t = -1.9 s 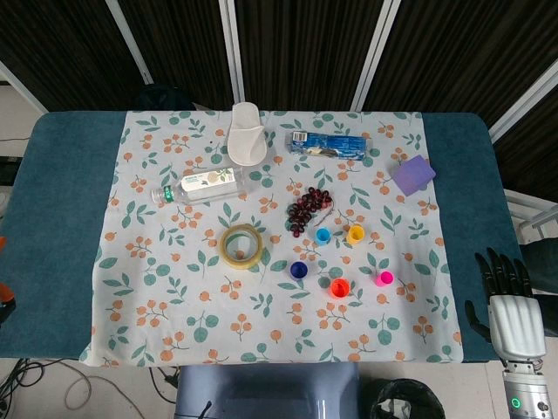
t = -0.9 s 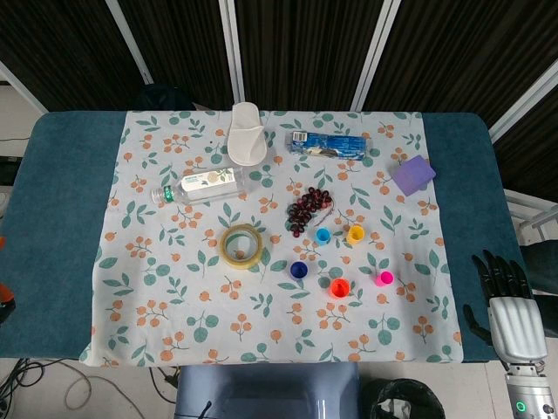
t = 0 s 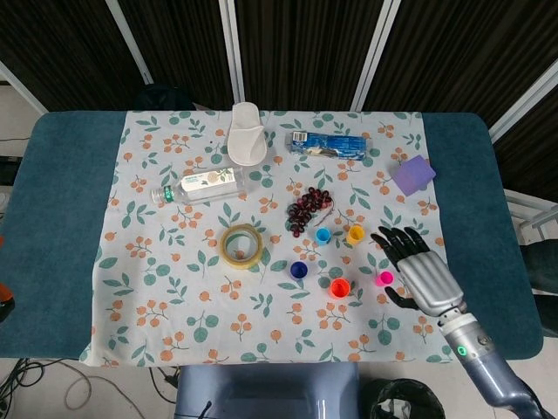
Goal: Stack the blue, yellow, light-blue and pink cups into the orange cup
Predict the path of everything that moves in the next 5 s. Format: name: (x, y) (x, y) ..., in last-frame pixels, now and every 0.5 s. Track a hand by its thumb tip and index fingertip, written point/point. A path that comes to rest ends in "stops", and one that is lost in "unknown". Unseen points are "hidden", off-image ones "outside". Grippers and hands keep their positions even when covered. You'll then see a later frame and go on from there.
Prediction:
dark blue cup: (299, 271) (299, 271) (299, 271) (299, 271) (299, 271) (299, 271) (314, 274) (332, 282) (345, 289) (345, 289) (339, 288)
right robot hand: (387, 288)/(371, 235) (312, 279)/(294, 237) (296, 279)/(283, 251) (302, 282)/(291, 258) (301, 280)/(292, 259) (302, 280)/(296, 263) (318, 284)/(310, 264) (337, 292)/(328, 271) (348, 299)/(341, 278) (351, 292)/(343, 268) (356, 258)/(345, 216)

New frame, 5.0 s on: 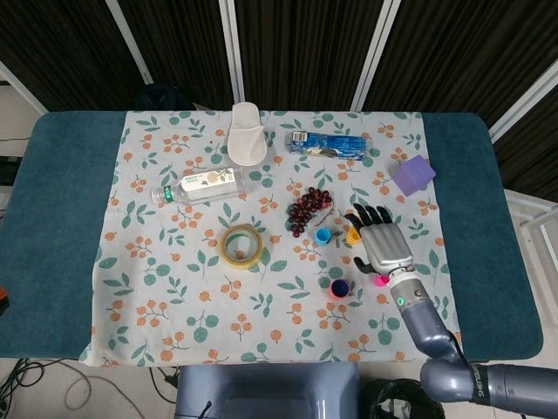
yellow cup: (355, 234) (355, 234) (355, 234) (355, 234) (353, 234) (349, 245) (344, 271) (345, 287) (342, 288) stops
right robot hand: (356, 258)/(345, 216) (360, 245)/(354, 212) (360, 244)/(356, 219) (359, 243)/(356, 224) (356, 242)/(354, 224) (352, 253)/(348, 234) (349, 281)/(341, 261) (349, 297)/(342, 277) (351, 296)/(340, 265) (338, 279)/(325, 241) (317, 259)/(308, 227)

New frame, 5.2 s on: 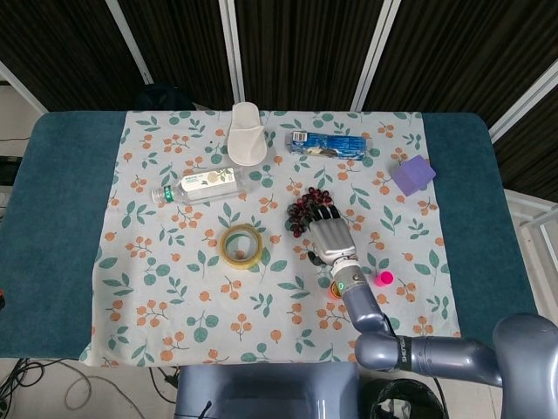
light-blue cup: hidden (323, 236) (323, 236) (322, 239) (328, 245) (342, 283) (345, 288) (346, 289) (341, 289) stops
right robot hand: (310, 253)/(303, 223) (318, 246)/(312, 221) (323, 244)/(319, 225) (324, 247)/(321, 229) (330, 254)/(326, 236) (346, 293)/(339, 273) (350, 298)/(344, 279) (354, 297)/(346, 274) (358, 292)/(346, 249) (382, 283)/(374, 251) (391, 284)/(386, 258)

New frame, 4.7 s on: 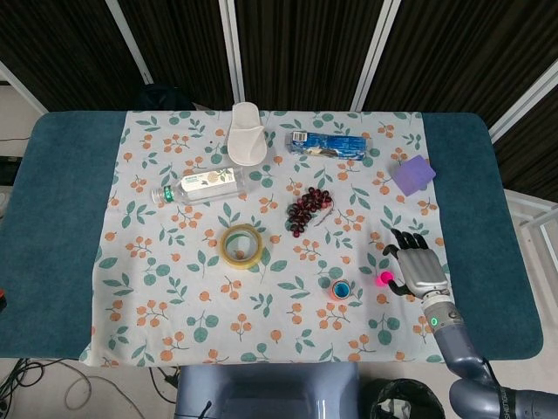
pink cup: (385, 278) (385, 278) (385, 278) (385, 278) (384, 278) (380, 278) (366, 282) (350, 288) stops
right robot hand: (391, 282)/(385, 254) (391, 285)/(386, 259) (390, 286)/(386, 264) (387, 285)/(383, 267) (385, 285)/(382, 268) (382, 285)/(379, 269) (369, 291)/(364, 274) (353, 296)/(347, 279) stops

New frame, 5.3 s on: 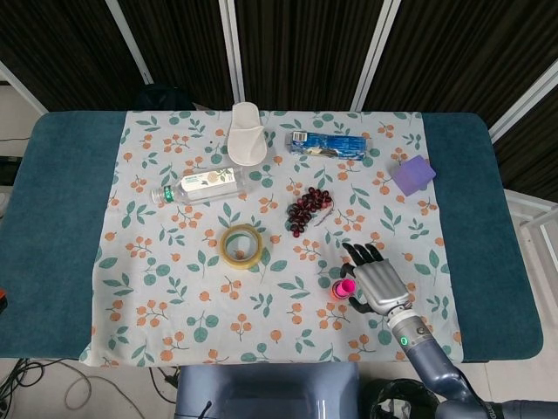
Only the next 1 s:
right robot hand: (350, 299)/(343, 276) (381, 283)/(373, 230) (457, 299)/(466, 246)

